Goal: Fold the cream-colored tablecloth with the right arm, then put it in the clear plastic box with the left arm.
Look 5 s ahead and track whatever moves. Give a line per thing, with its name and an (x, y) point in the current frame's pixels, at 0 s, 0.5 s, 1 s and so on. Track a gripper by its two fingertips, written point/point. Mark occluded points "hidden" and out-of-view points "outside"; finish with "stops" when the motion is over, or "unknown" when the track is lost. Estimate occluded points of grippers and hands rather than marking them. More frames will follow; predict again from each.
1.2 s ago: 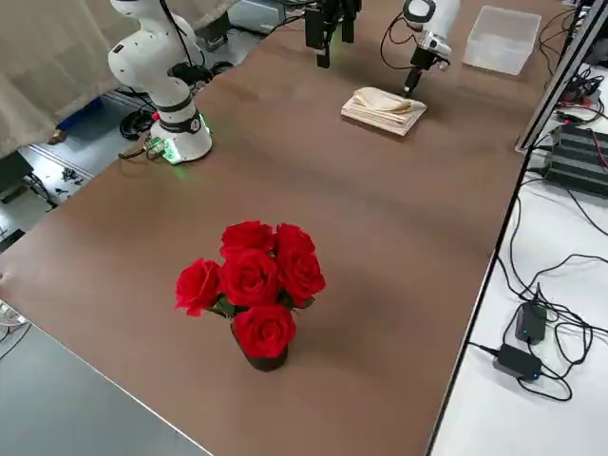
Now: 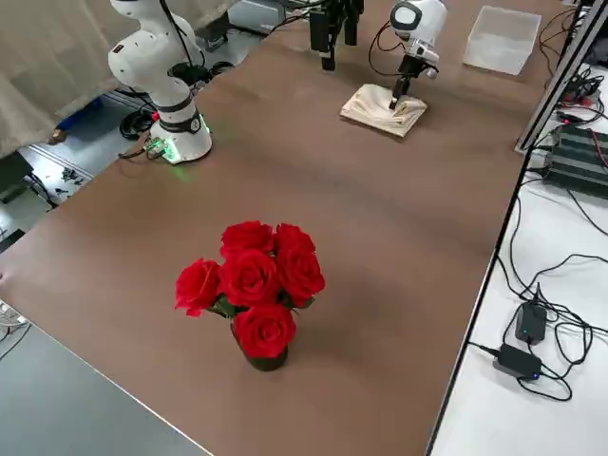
cream-colored tablecloth: (384, 110) (390, 105) (396, 99) (407, 79) (425, 53) (444, 30) (463, 7) (476, 5) (487, 9) (493, 16) (498, 22)
robot's left gripper: (392, 107)/(394, 107) (395, 106)/(396, 106) (404, 96)/(404, 96) (415, 68)/(416, 69) (433, 33)/(433, 34) outside outside outside outside (507, 9)/(511, 9) (506, 19)/(509, 19)
robot's right gripper: (330, 69)/(350, 45) (330, 70)/(350, 47) (330, 70)/(351, 47) (330, 70)/(351, 46) (334, 58)/(353, 35) (331, 44)/(354, 22) (328, 46)/(353, 24) stops

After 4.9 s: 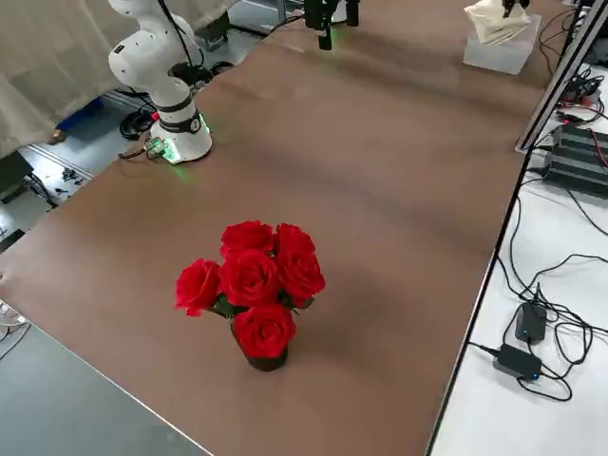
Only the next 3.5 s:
cream-colored tablecloth: (498, 21) (499, 26) (500, 32) (498, 42) stops
robot's left gripper: (506, 17)/(509, 16) (506, 25)/(509, 24) (508, 26)/(514, 24) (507, 20)/(527, 16) outside outside outside outside

